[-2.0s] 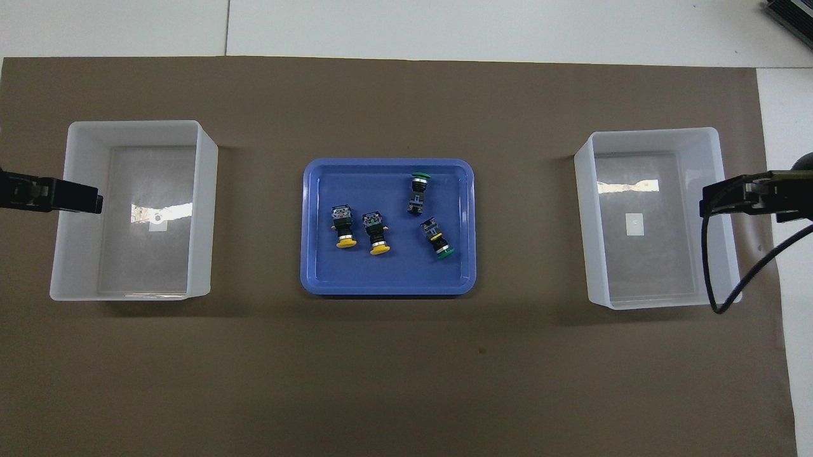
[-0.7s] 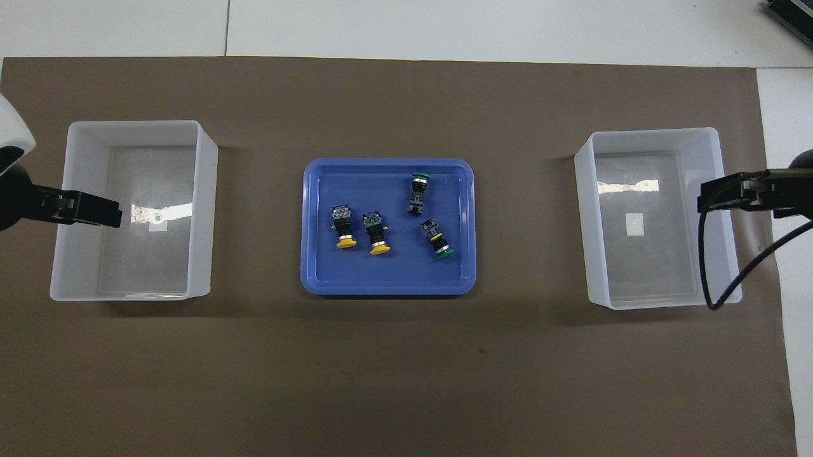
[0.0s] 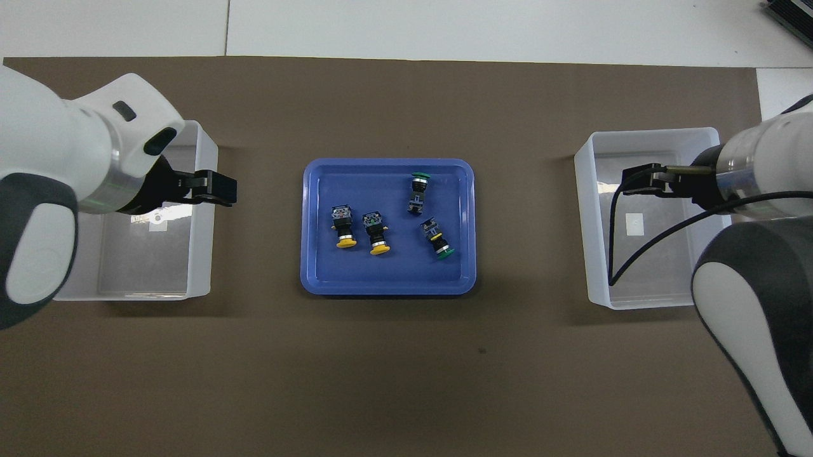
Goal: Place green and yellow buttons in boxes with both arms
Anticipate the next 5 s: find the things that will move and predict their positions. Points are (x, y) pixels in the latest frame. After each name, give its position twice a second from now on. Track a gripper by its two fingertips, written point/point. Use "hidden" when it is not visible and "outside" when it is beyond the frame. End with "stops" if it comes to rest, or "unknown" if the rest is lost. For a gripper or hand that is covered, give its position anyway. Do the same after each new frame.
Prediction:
yellow push button: (343, 227) (343, 227) (343, 227) (343, 227) (343, 227) (343, 227) (336, 216) (247, 184) (167, 170) (167, 190) (171, 199)
green push button: (437, 239) (437, 239) (437, 239) (437, 239) (437, 239) (437, 239) (437, 239) (437, 239) (456, 226) (535, 213) (597, 212)
robot's left gripper: (232, 195)/(168, 197) (308, 178)/(254, 185) (349, 204)/(303, 213) (360, 214)/(318, 224) (354, 218)/(323, 226) (349, 221)/(328, 226) (343, 211)/(322, 216) (272, 176)/(247, 183) (167, 165)/(143, 167) (169, 187)/(148, 186) (184, 198)/(163, 197)
robot's right gripper: (689, 194)/(625, 187) (612, 184)/(554, 176) (524, 186)/(473, 174) (476, 190)/(428, 179) (456, 217)/(409, 213) (458, 221)/(413, 228) (456, 227)/(418, 239) (443, 230)/(429, 235) (453, 218)/(438, 222) (540, 204)/(522, 205) (628, 199)/(610, 199)

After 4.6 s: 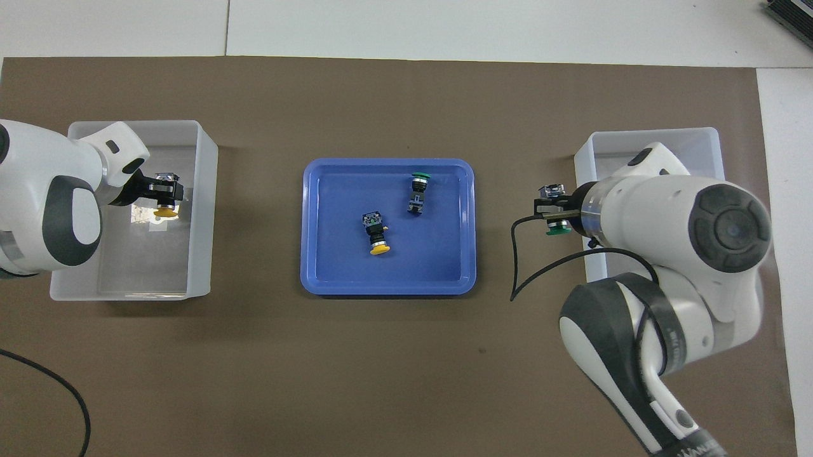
yellow push button: (376, 234) (376, 234) (376, 234) (376, 234) (376, 234) (376, 234) (376, 234) (373, 230) (363, 219) (291, 182) (166, 164)
green push button: (555, 209) (612, 213) (668, 216) (667, 208) (650, 207) (647, 209) (647, 209) hidden (647, 209) stops
robot's left gripper: (177, 193)/(156, 191) (185, 198)/(161, 196) (179, 185)/(136, 181) (253, 168)/(209, 172) (340, 194)/(306, 201) (387, 216)/(356, 224) (388, 219)/(358, 227) (387, 226)/(366, 231) (383, 220)/(362, 225) (308, 175)/(284, 182) (184, 161)/(158, 163)
robot's right gripper: (564, 203)/(546, 203) (646, 199)/(628, 199) (680, 209)/(663, 210) (678, 202)/(661, 203) (660, 200)/(642, 201) (675, 191)/(633, 194) (665, 160)/(616, 158) (596, 149)/(545, 141) (544, 145)/(496, 133) (478, 170)/(433, 157) (440, 187)/(397, 178)

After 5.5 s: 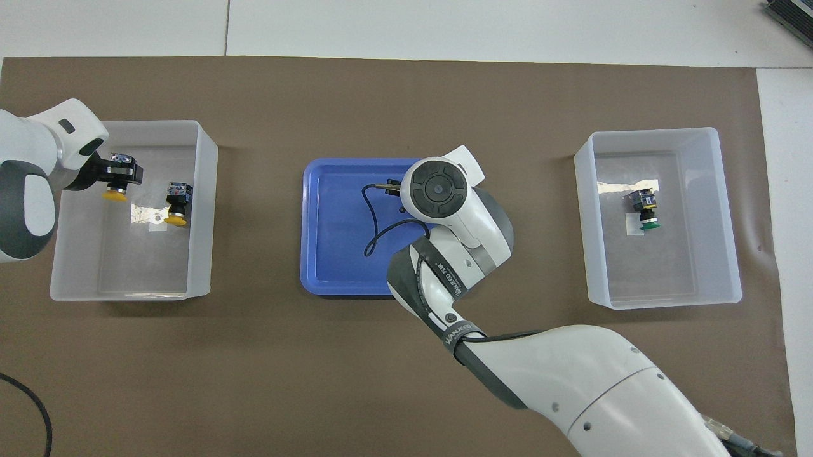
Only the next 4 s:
yellow push button: (119, 178) (121, 194) (128, 202) stops
green push button: hidden hidden hidden (634, 179) (641, 199) (629, 211) stops
robot's left gripper: (136, 176)/(111, 174) (137, 196)/(113, 195) (146, 194)/(108, 193) (116, 176)/(72, 173) (118, 179)/(66, 174) (107, 199)/(45, 194) (109, 211)/(35, 207) (137, 199)/(70, 199) (125, 195)/(59, 197)
robot's right gripper: (433, 195)/(410, 190) (460, 180)/(445, 177) (584, 167)/(567, 164) (644, 184)/(627, 185) (648, 202)/(633, 204) (638, 210)/(618, 214) (659, 198)/(615, 207) (699, 170)/(646, 171) (751, 168)/(689, 164)

